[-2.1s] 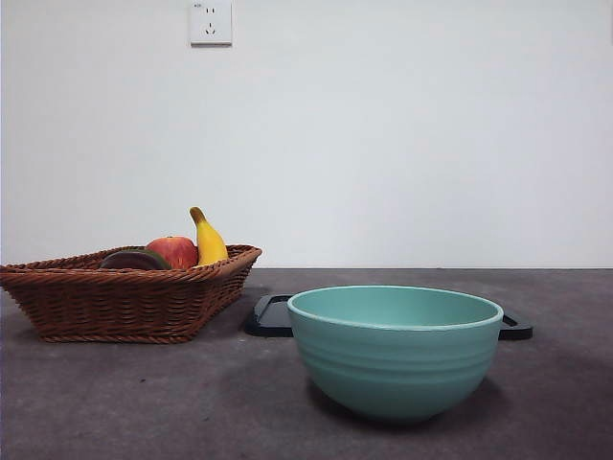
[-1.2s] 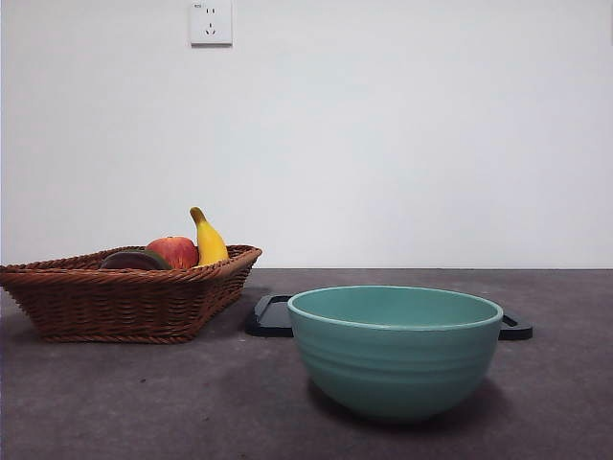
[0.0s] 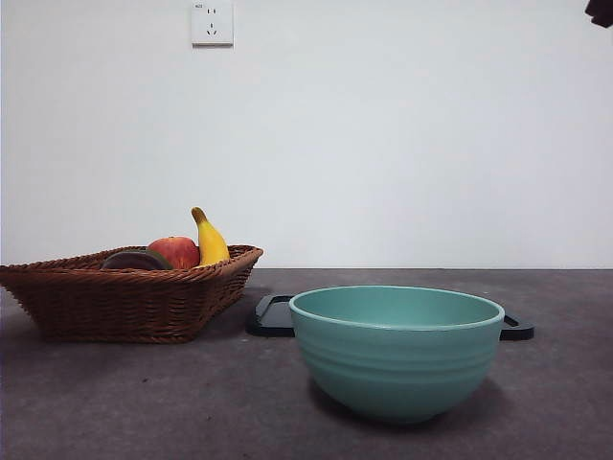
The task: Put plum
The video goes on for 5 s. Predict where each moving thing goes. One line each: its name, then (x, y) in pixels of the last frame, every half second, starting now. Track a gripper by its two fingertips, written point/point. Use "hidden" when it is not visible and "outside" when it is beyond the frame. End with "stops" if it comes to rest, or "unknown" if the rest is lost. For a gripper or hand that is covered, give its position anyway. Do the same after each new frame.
dark purple plum: (131, 281) (131, 281) (131, 281) (131, 281) (127, 281) (156, 221) (280, 144) (365, 219) (395, 337) (407, 341) (408, 342)
left gripper: outside outside (79, 172)/(155, 164) (90, 248)/(165, 249) (94, 285)/(161, 287) (126, 223)/(189, 221) (244, 150)/(323, 135) (328, 224)/(416, 218) (360, 333)/(447, 350) (366, 314)/(456, 334) (277, 116)/(338, 79)

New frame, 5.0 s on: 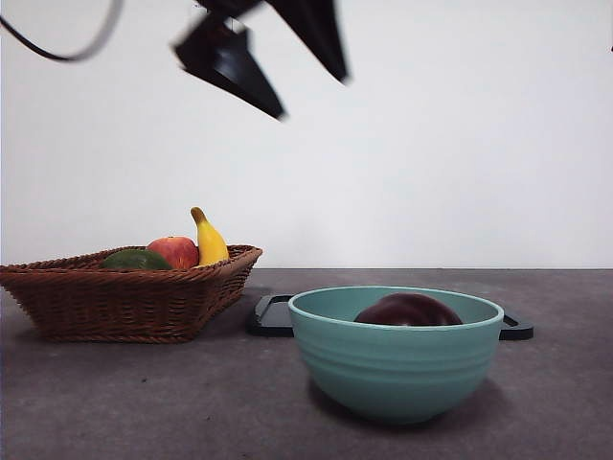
dark purple plum: (408, 342) (413, 342) (412, 342) (409, 342) (410, 342) (414, 342) (406, 312) (396, 244) (401, 238) (389, 284) (389, 284)
teal ribbed bowl: (395, 351) (395, 351) (395, 351) (395, 351) (395, 351) (398, 351) (390, 321) (380, 252) (392, 244) (383, 288) (383, 288)
left gripper: (284, 118)/(345, 81) (131, 84)/(186, 26) (91, 100)/(117, 1) (94, 100)/(118, 0) (97, 98)/(121, 0) (98, 98)/(122, 0) (99, 97)/(123, 0) (102, 97)/(125, 0) stops
right gripper: outside outside (604, 46)/(611, 88) (550, 94)/(581, 135) (455, 216)/(506, 239) (441, 291)/(471, 295) (441, 283)/(453, 281) (431, 226)/(441, 224) (436, 226)/(445, 225) (424, 262)/(434, 261) (427, 189)/(448, 195)

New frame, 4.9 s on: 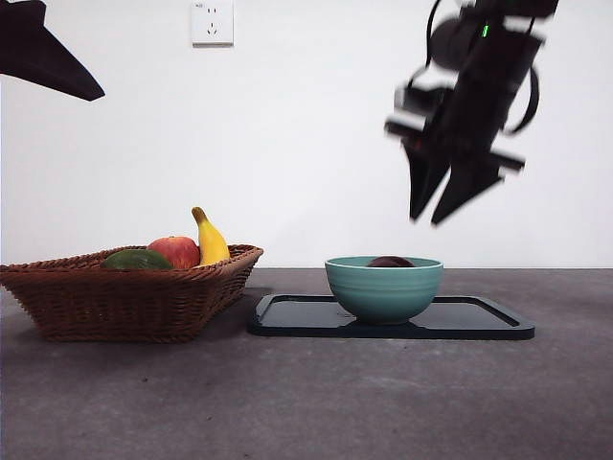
dark purple plum: (389, 284) (389, 284) (389, 284) (389, 284) (389, 284) (389, 284) (389, 284) (388, 283) (385, 278) (390, 253) (345, 148)
left gripper: (103, 96)/(127, 0) (112, 93)/(136, 0) (129, 85)/(150, 0) (132, 83)/(153, 0) (185, 72)/(223, 0) (287, 129)/(345, 86) (355, 213)/(420, 191) (358, 267)/(426, 258) (361, 277)/(428, 270) (368, 246)/(423, 250) (322, 143)/(373, 141)
right gripper: (414, 220)/(435, 224) (479, 70)/(502, 82) (570, 47)/(589, 74) (597, 50)/(611, 80) (599, 52)/(611, 81) (596, 47)/(611, 78) stops

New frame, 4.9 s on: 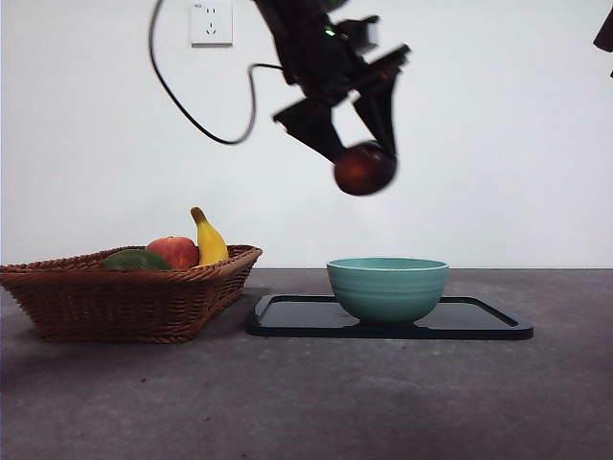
dark purple plum: (365, 169) (201, 0) (164, 31) (154, 193) (133, 271) (123, 281) (114, 282) stops
left gripper: (343, 164)/(394, 161) (176, 0)/(230, 0) (137, 26)/(198, 15) (130, 185)/(190, 188) (116, 262)/(171, 269) (99, 274)/(168, 281) (130, 135)/(185, 95) (103, 45)/(145, 0) stops
right gripper: (597, 46)/(611, 78) (597, 46)/(611, 78) (591, 42)/(607, 74) (591, 42)/(607, 74) (591, 42)/(607, 74) (591, 42)/(607, 74) (581, 37)/(598, 68) (567, 29)/(585, 60) (566, 28)/(583, 59) (505, 42)/(532, 58) (456, 164)/(482, 175)

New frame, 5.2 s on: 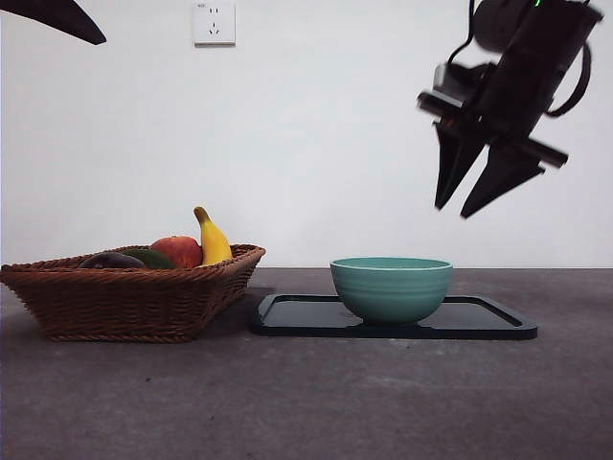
teal ribbed bowl: (392, 289) (375, 289) (381, 285) (406, 201) (386, 269) (384, 341) (383, 346) stops
left gripper: (105, 42)/(147, 0) (103, 42)/(145, 0) (102, 42)/(145, 0) (102, 42)/(145, 0) (102, 42)/(145, 0) (102, 42)/(145, 0) (102, 42)/(145, 0) (102, 42)/(145, 0) (102, 42)/(145, 0) (106, 31)/(148, 0) (117, 1)/(158, 0)
right gripper: (438, 209)/(464, 218) (422, 267)/(447, 272) (427, 273)/(435, 270) (454, 178)/(464, 176) (437, 234)/(449, 231) (431, 286)/(458, 287) outside outside outside outside outside

